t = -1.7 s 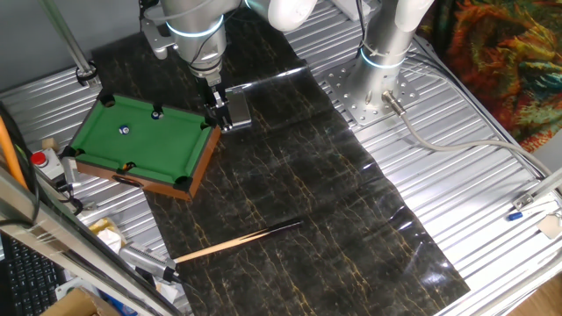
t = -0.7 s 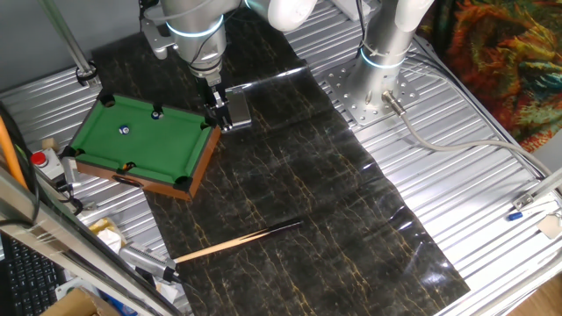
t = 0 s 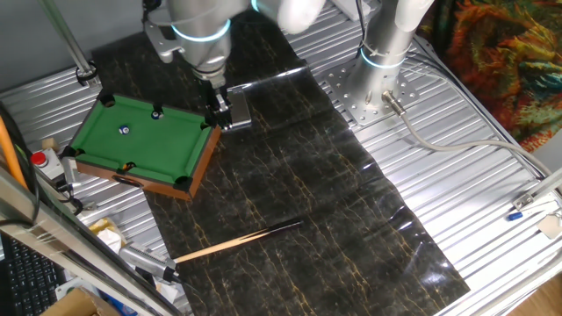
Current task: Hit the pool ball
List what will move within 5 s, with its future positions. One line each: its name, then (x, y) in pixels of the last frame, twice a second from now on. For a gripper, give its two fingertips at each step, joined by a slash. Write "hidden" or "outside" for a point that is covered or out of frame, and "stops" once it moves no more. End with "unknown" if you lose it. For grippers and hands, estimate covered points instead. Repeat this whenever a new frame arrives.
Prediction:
gripper: (224, 127)/(209, 104) (218, 121)/(213, 114) (214, 117)/(214, 117) (205, 119)/(205, 119) (209, 124)/(209, 124) (211, 143)/(211, 143) stops

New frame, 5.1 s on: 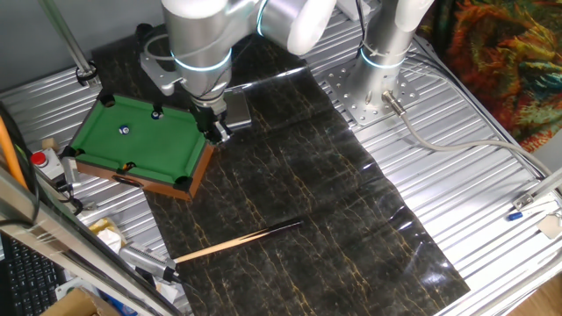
gripper: (212, 142)/(212, 142) (211, 143)/(211, 143) (211, 143)/(211, 143) (212, 140)/(212, 140) (217, 139)/(217, 139) (218, 145)/(218, 145) (230, 180)/(230, 180) (243, 220)/(241, 214) (251, 236)/(249, 228) (252, 241)/(249, 229) (253, 244)/(249, 230)

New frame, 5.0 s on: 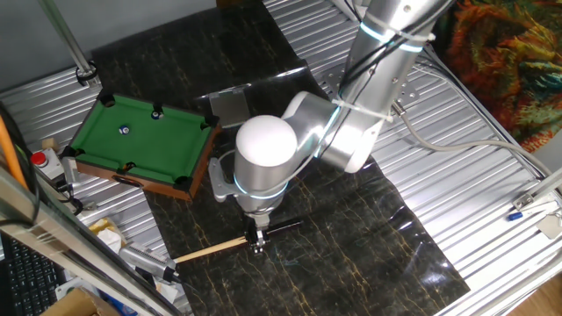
wooden pool cue with black handle: (239, 241) (239, 241) (239, 241) (241, 223) (243, 205) (244, 195) (246, 188) (248, 181) (242, 173) (233, 164) (226, 157)
gripper: (254, 245)/(250, 231) (254, 244)/(250, 232) (251, 238)/(250, 233) (251, 221)/(250, 216) (257, 204)/(256, 198) (259, 184)/(258, 179) (264, 183)/(263, 177) (263, 178)/(262, 172) (249, 166)/(248, 160) (244, 158)/(243, 153) (238, 155)/(236, 150)

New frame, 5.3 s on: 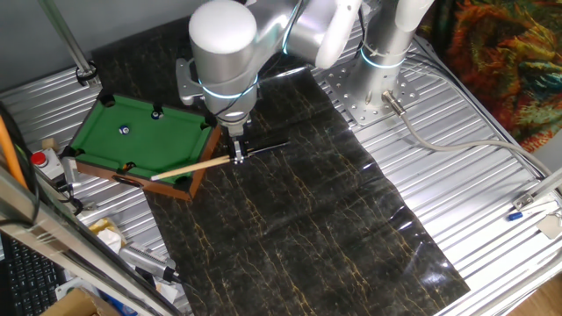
wooden pool cue with black handle: (223, 160) (223, 159) (224, 160) (225, 160) (225, 164) (225, 164) (225, 163) (225, 163) (224, 166) (224, 174) (223, 186)
gripper: (236, 158)/(235, 153) (237, 157)/(236, 152) (237, 158)/(236, 153) (239, 158)/(238, 153) (237, 164)/(236, 159) (238, 163)/(237, 158) (238, 161)/(237, 156) (238, 162)/(237, 157) (238, 163)/(237, 158) (237, 173)/(236, 168) (237, 184)/(236, 179)

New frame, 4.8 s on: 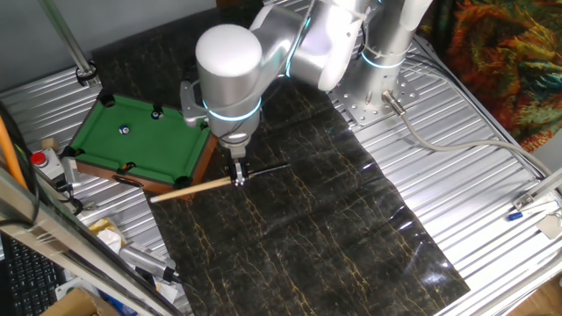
wooden pool cue with black handle: (223, 182) (224, 191) (225, 198) (227, 201) (227, 206) (224, 200) (223, 198) stops
gripper: (237, 180)/(236, 175) (238, 192)/(237, 187) (239, 197)/(238, 191) (240, 199)/(239, 194) (240, 200)/(239, 195) (240, 201)/(238, 194) (241, 199)/(237, 192) stops

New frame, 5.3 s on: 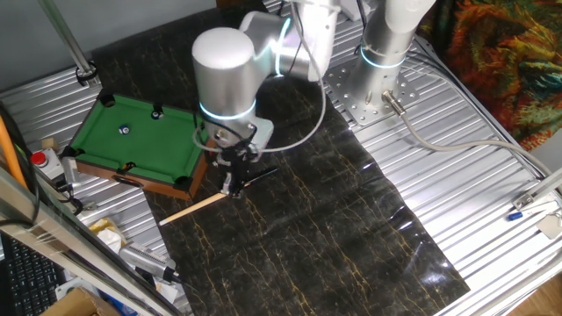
gripper: (237, 196)/(237, 196) (236, 196)/(236, 196) (233, 195)/(233, 195) (230, 194)/(230, 194) (229, 194)/(229, 194) (230, 192)/(229, 193) (229, 193)/(228, 194) (228, 193)/(228, 194) (229, 193)/(228, 194) (228, 191)/(228, 192) (229, 185)/(229, 185)

